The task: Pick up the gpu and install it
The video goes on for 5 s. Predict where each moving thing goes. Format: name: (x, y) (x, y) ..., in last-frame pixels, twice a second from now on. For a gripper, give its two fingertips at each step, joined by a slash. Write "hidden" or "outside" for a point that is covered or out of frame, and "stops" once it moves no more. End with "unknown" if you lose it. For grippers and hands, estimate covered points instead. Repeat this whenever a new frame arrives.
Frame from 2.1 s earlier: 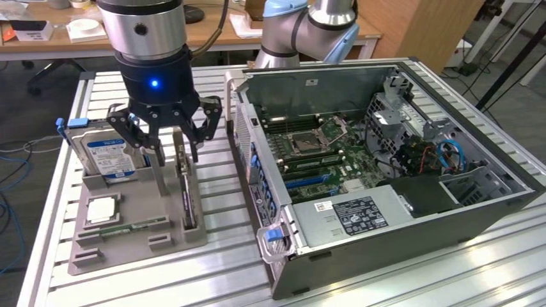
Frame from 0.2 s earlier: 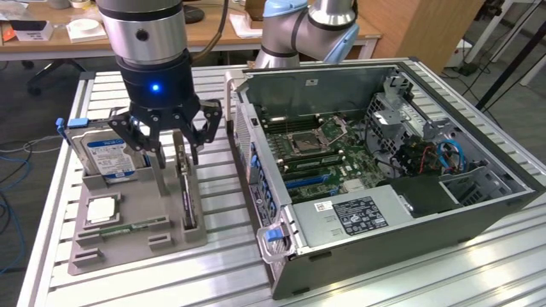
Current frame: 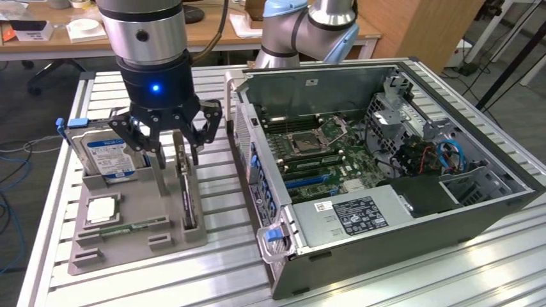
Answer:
gripper: (195, 163)/(166, 166) (195, 164)/(166, 167) (195, 164)/(166, 168) (196, 165)/(166, 169) (196, 168)/(167, 172) (196, 171)/(167, 175) (197, 173)/(168, 176) (197, 174)/(168, 177) (197, 175)/(169, 179) stops

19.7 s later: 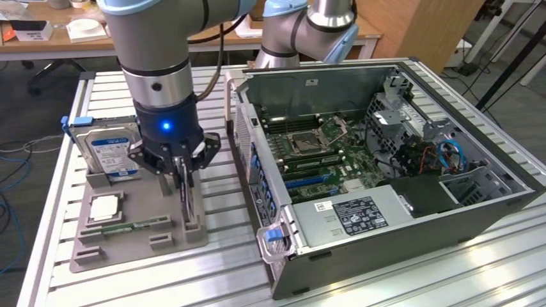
graphics card: (183, 176) (183, 172) (182, 169) (181, 166) (181, 166) (181, 166) (181, 164) (180, 161) (179, 157) (178, 154) (178, 151)
gripper: (191, 185)/(181, 187) (190, 182)/(180, 183) (190, 179)/(179, 180) (189, 176)/(179, 177) (189, 176)/(179, 177) (189, 176)/(179, 177) (189, 175)/(178, 176) (188, 172)/(178, 173) (188, 169)/(177, 170) (187, 166)/(176, 167) (186, 162)/(176, 164)

